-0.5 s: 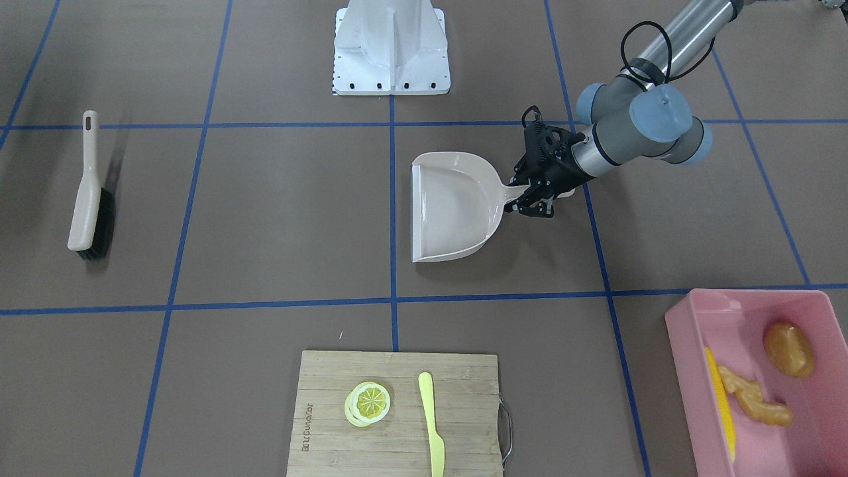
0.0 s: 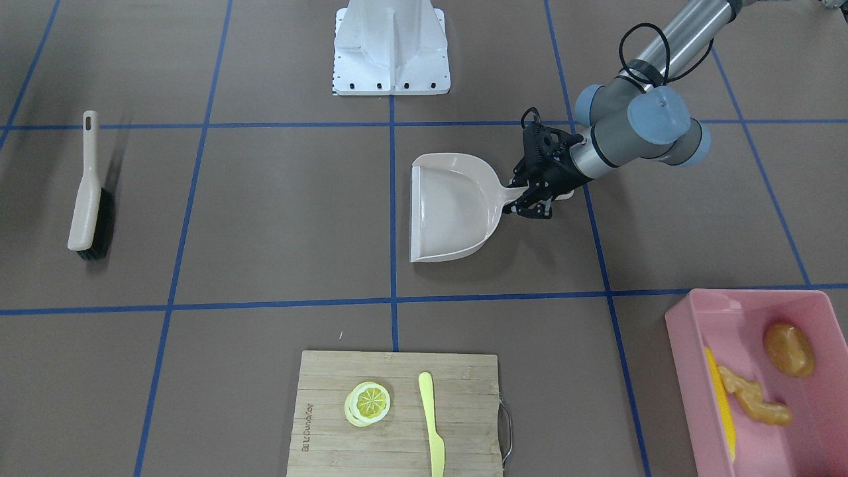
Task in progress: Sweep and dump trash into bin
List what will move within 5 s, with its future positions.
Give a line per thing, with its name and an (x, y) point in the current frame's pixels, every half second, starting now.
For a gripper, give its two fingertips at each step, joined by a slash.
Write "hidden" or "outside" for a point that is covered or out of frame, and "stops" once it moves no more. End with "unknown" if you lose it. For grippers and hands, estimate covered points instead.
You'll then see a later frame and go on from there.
robot's left gripper: (503, 212)/(502, 197) (506, 218)/(504, 193) (519, 212)/(515, 172) (577, 235)/(559, 196) (678, 279)/(632, 249) (745, 263)/(688, 239) (839, 220)/(784, 203) outside/(832, 175) outside outside outside

